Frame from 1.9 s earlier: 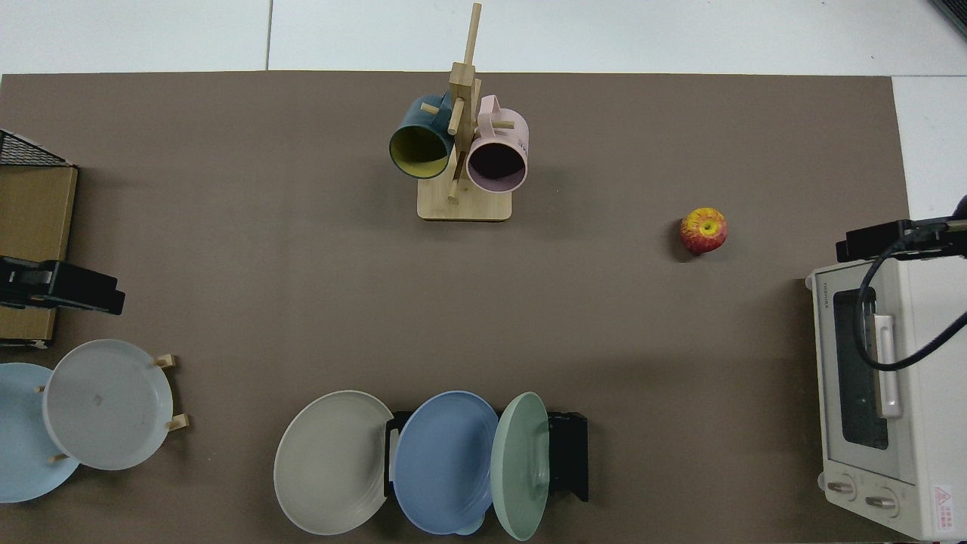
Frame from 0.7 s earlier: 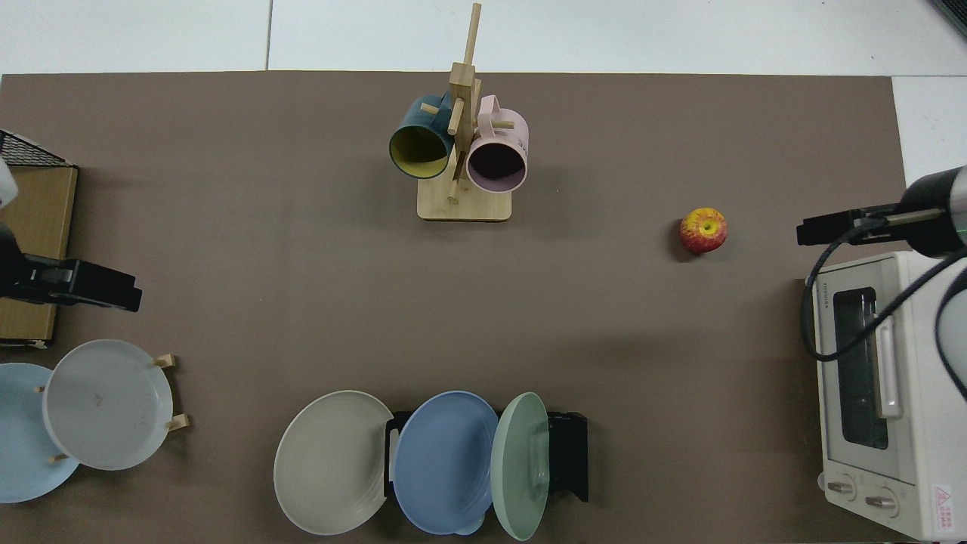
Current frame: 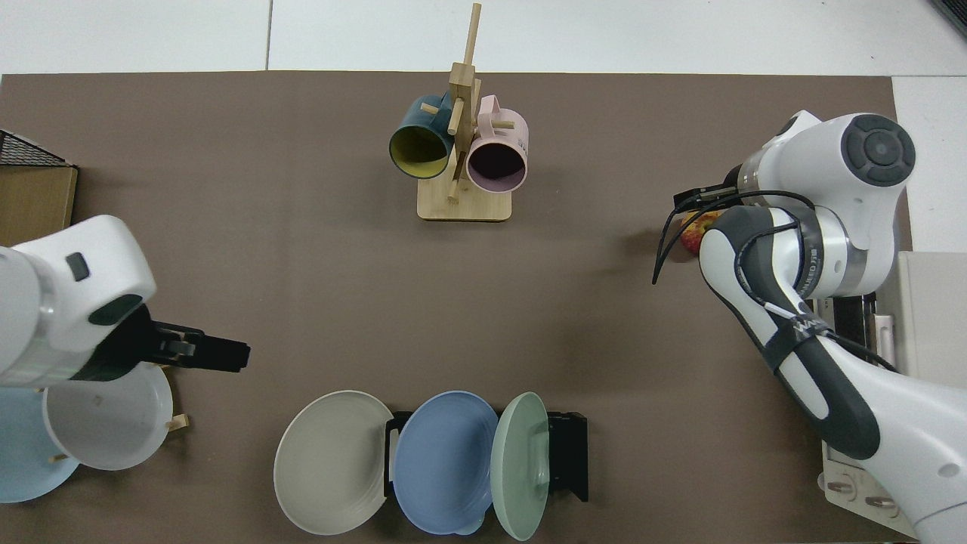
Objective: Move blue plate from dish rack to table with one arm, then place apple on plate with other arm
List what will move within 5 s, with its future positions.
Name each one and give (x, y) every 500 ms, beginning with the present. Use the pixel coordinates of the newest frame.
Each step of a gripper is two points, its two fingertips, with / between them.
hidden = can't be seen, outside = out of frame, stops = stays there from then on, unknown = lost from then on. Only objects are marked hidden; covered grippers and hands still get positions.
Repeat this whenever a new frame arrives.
blue plate: (447, 462) (447, 462) (447, 462) (454, 464) (409, 445) (377, 388) (379, 335) (394, 298) (425, 289) (460, 292) (472, 292)
robot's left gripper: (237, 355)/(163, 342) (370, 414)/(311, 398) (437, 462)/(384, 450) (439, 470)/(422, 467) (397, 455)/(388, 453) (347, 397)/(337, 395) (337, 335)/(329, 333) (363, 308)/(357, 308) (403, 298)/(397, 298) (436, 301)/(412, 303) (420, 285)/(386, 286)
robot's right gripper: (737, 200)/(683, 207) (724, 215)/(673, 223) (717, 222)/(668, 230) (708, 219)/(674, 228) (708, 203)/(673, 213) (717, 173)/(679, 185) (723, 168)/(684, 180) (726, 179)/(687, 189) (725, 201)/(688, 211) (724, 201)/(688, 211) (737, 214)/(698, 225)

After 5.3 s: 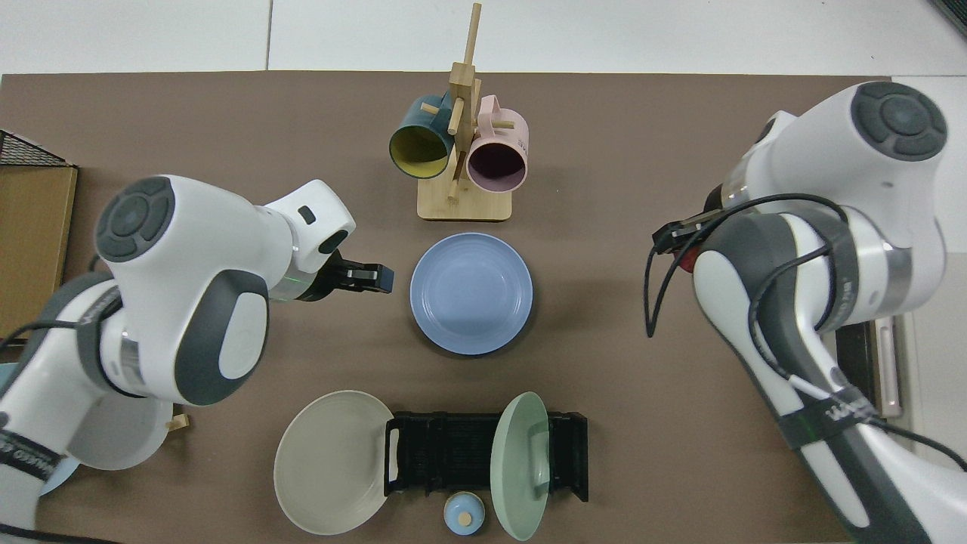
red-yellow apple: (701, 254) (555, 294) hidden hidden hidden hidden hidden (473, 314) stops
robot's left gripper: (383, 286)/(343, 283) (295, 292)/(235, 284) (244, 294)/(167, 287) (219, 291)/(133, 287) stops
robot's right gripper: (705, 238)/(664, 249) (572, 277)/(530, 284) (496, 311)/(456, 314) (495, 305)/(457, 307) (493, 307)/(456, 309) (491, 304)/(454, 306) (501, 298)/(448, 300) (614, 249)/(554, 246) (751, 249)/(686, 245) (885, 264)/(814, 264) (913, 266)/(838, 271)

